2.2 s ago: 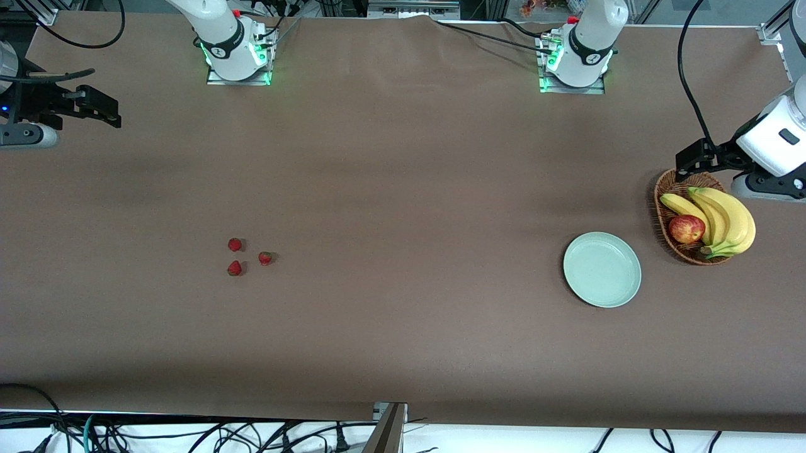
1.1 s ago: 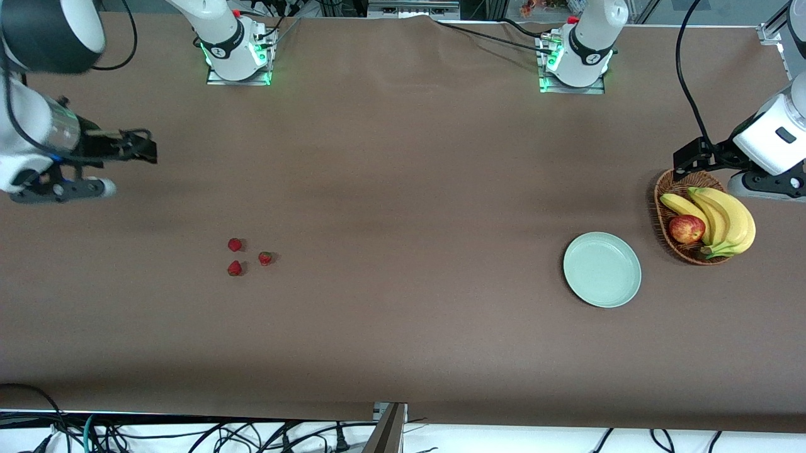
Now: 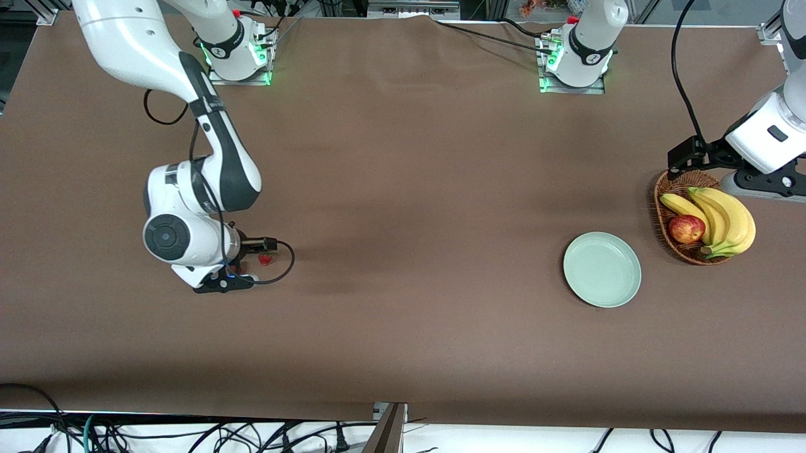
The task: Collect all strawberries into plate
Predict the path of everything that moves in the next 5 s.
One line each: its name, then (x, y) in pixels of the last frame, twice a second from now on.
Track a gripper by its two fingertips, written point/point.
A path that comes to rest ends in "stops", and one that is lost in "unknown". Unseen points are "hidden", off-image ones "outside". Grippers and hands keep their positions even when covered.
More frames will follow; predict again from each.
red strawberry: (266, 258) hidden hidden hidden hidden hidden hidden (467, 223) (466, 222) (465, 222) hidden
robot's left gripper: (671, 176)/(723, 183) (671, 176)/(723, 183) (671, 176)/(723, 183) (671, 176)/(723, 183) (671, 176)/(723, 182) (672, 175)/(725, 181) (672, 173)/(724, 179) (660, 160)/(711, 167) (632, 163)/(677, 172) (520, 201)/(557, 205) (446, 222)/(479, 218)
robot's right gripper: (232, 251)/(268, 248) (243, 265)/(276, 262) (245, 261)/(278, 259) (255, 259)/(272, 258) (282, 259)/(293, 259) (386, 247)/(397, 249) (458, 226)/(469, 227) (460, 225)/(480, 227) (397, 257)/(431, 260) (284, 272)/(319, 270) (218, 272)/(252, 266)

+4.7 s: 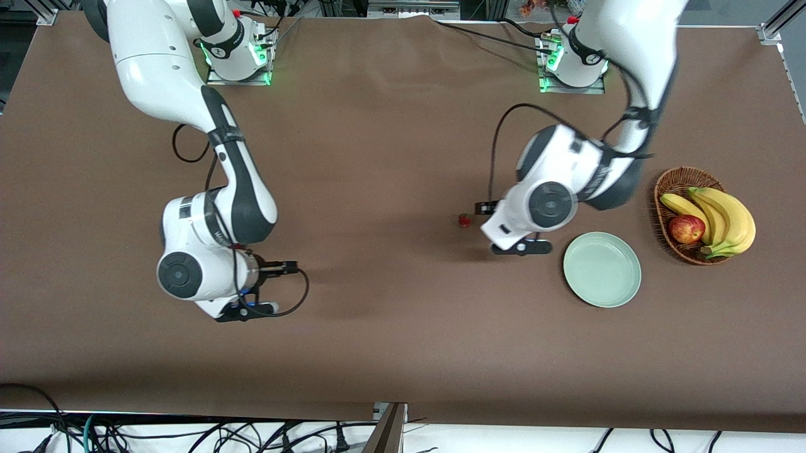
red strawberry: (465, 221) hidden hidden hidden hidden hidden hidden hidden hidden (596, 269) (596, 269)
robot's left gripper: (487, 208)/(523, 208) (446, 224)/(477, 220) (449, 221)/(472, 218) (462, 217)/(472, 215) (540, 226)/(552, 225) (600, 249)/(611, 253) (596, 263)/(607, 271) (592, 256)/(620, 277) (571, 240)/(604, 256) (474, 233)/(508, 236) (461, 248)/(493, 252)
robot's right gripper: (255, 273)/(291, 269) (208, 271)/(242, 265) (212, 270)/(245, 264) (220, 268)/(242, 265) (249, 267)/(260, 266) (368, 249)/(379, 251) (447, 226)/(457, 228) (451, 231)/(468, 234) (391, 249)/(425, 254) (277, 254)/(312, 259) (218, 257)/(252, 252)

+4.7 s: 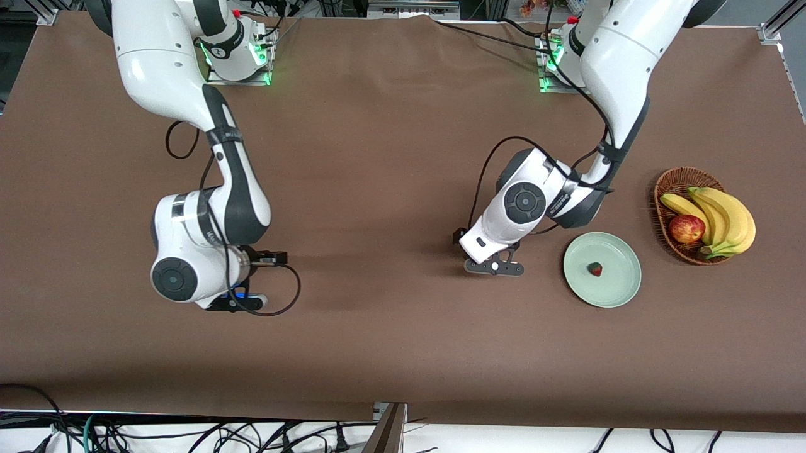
red strawberry: hidden hidden hidden (234, 244) hidden hidden (406, 244) (449, 239) (453, 248) hidden hidden
robot's left gripper: (462, 243)/(495, 247) (458, 250)/(490, 254) (466, 253)/(479, 255) (494, 250)/(507, 251) (588, 248)/(601, 252) (603, 251)/(615, 256) (595, 250)/(616, 259) (593, 248)/(624, 263) (548, 239)/(582, 251) (469, 238)/(503, 242) (440, 245)/(471, 243)
robot's right gripper: (244, 256)/(280, 256) (213, 256)/(247, 251) (213, 243)/(245, 237) (218, 242)/(244, 237) (228, 244)/(239, 243) (282, 251)/(293, 251) (404, 240)/(414, 244) (451, 232)/(461, 236) (417, 241)/(447, 251) (319, 256)/(355, 258) (220, 243)/(260, 241)

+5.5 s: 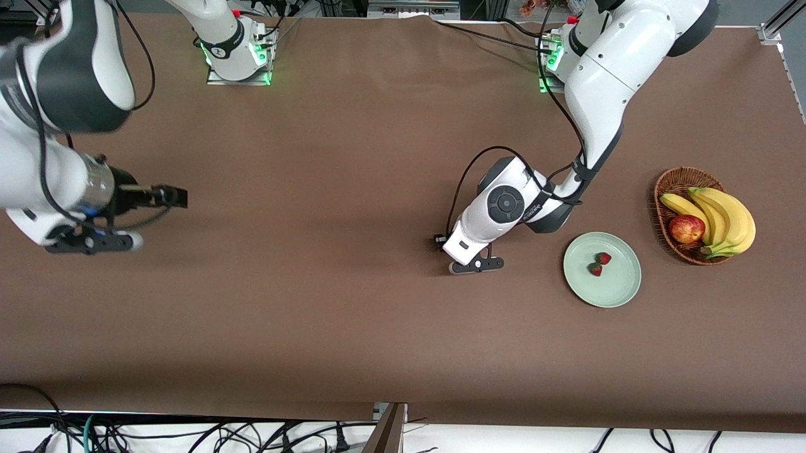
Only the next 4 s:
robot's left gripper: (440, 247)/(459, 245) (456, 245)/(467, 243) (538, 239)/(551, 238) (578, 252)/(590, 256) (577, 261)/(588, 268) (576, 255)/(605, 274) (629, 223)/(673, 242) (673, 182)/(729, 188) (667, 175)/(720, 178)
robot's right gripper: (136, 202)/(182, 201) (102, 143)/(153, 142) (75, 121)/(129, 119) (78, 125)/(131, 123) stops

